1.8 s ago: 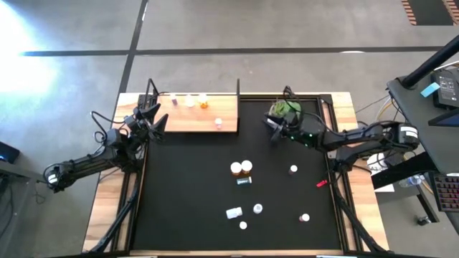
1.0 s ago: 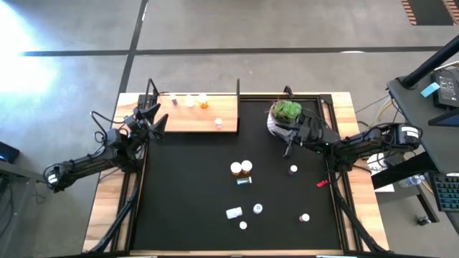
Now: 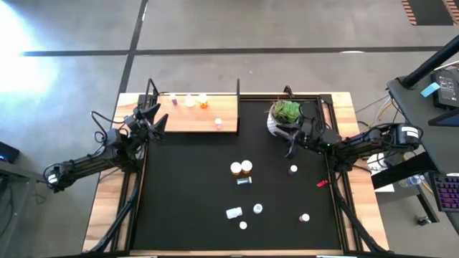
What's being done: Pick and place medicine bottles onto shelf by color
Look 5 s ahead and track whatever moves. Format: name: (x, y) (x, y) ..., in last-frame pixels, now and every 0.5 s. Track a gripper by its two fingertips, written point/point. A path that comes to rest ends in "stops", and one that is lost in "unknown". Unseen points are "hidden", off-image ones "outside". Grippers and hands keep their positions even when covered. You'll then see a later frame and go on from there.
left gripper: (160, 104)/(168, 114) (159, 101)/(166, 112) (158, 98)/(164, 110) (162, 98)/(168, 111) (175, 101)/(181, 115) (188, 105)/(194, 119) (201, 107)/(205, 122) (211, 110)/(213, 124) (217, 113)/(215, 127) (219, 116)/(216, 128) (219, 119)/(216, 127)

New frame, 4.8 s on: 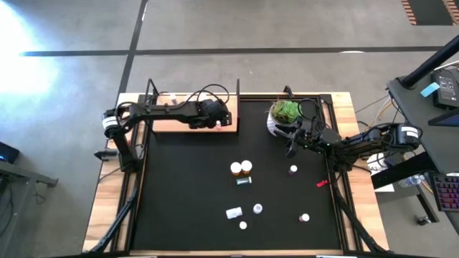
left gripper: (219, 118)/(216, 128) (219, 120)/(217, 127) (218, 115)/(217, 121) (217, 109)/(217, 115) (219, 102)/(219, 109) (222, 102)/(219, 108) (222, 102)/(219, 107) (222, 102)/(218, 107) (223, 101)/(217, 106) (223, 102)/(213, 109) (220, 108)/(209, 116)

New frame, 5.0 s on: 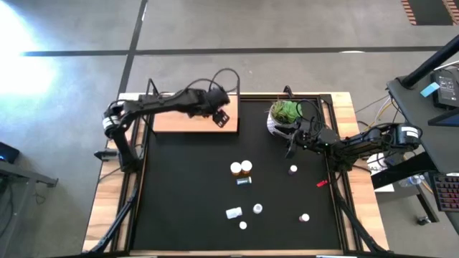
orange bottle with white cap: (236, 169) (236, 169) (236, 169) (236, 169) (236, 169) (236, 169) (235, 168) (230, 156) (216, 133) (203, 116) (202, 112)
left gripper: (220, 108)/(209, 116) (224, 148)/(217, 162) (223, 173)/(217, 188) (227, 169)/(221, 184) (231, 165)/(226, 180) (236, 164)/(232, 178) (238, 164)/(234, 174) (232, 154)/(229, 162) (216, 130)/(217, 138) (201, 114)/(207, 120) (200, 110)/(206, 116)

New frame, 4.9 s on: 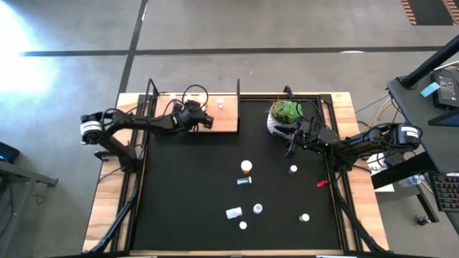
left gripper: (199, 110)/(206, 116) (200, 110)/(207, 116) (198, 109)/(208, 117) (196, 109)/(210, 118) (196, 113)/(213, 122) (205, 130)/(218, 141) (219, 150)/(224, 163) (234, 171)/(230, 185) (241, 175)/(236, 190) (244, 175)/(240, 189) (244, 175)/(240, 189)

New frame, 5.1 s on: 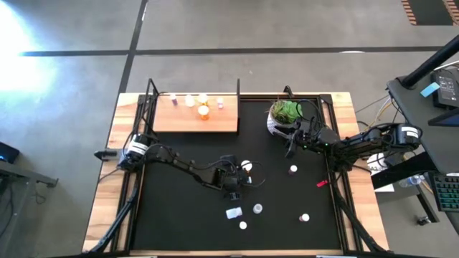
teal bottle with white cap: (244, 181) (244, 181) (244, 181) (244, 181) (244, 181) (244, 181) (244, 181) (245, 179) (246, 174) (234, 163) (223, 153)
left gripper: (244, 175)/(240, 188) (244, 174)/(241, 188) (245, 174)/(243, 187) (246, 175)/(244, 186) (245, 177)/(244, 185) (245, 177)/(245, 184) (245, 177)/(245, 184) (246, 176)/(246, 182) (245, 172)/(245, 178) (232, 162)/(234, 168) (220, 152)/(223, 158)
right gripper: (275, 126)/(273, 132) (275, 126)/(273, 132) (275, 126)/(273, 132) (275, 126)/(273, 132) (275, 126)/(273, 132) (275, 126)/(273, 132) (275, 126)/(273, 132) (275, 126)/(273, 132) (272, 129)/(271, 135) (259, 142)/(259, 150) (246, 156)/(248, 165)

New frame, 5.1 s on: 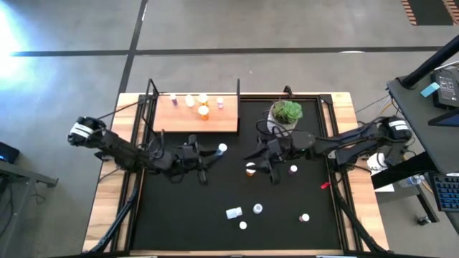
teal bottle with white cap: (220, 150) (220, 152) (217, 151) (218, 154) (218, 156) (218, 156) (218, 156) (219, 156) (220, 155) (224, 154) (229, 156)
right gripper: (243, 158)/(245, 168) (226, 158)/(229, 170) (220, 156)/(224, 170) (221, 153)/(224, 166) (222, 149)/(224, 163) (217, 150)/(219, 163) (215, 153)/(216, 161) (217, 154)/(217, 161) (218, 153)/(218, 160) (221, 152)/(221, 158) (227, 153)/(226, 159)

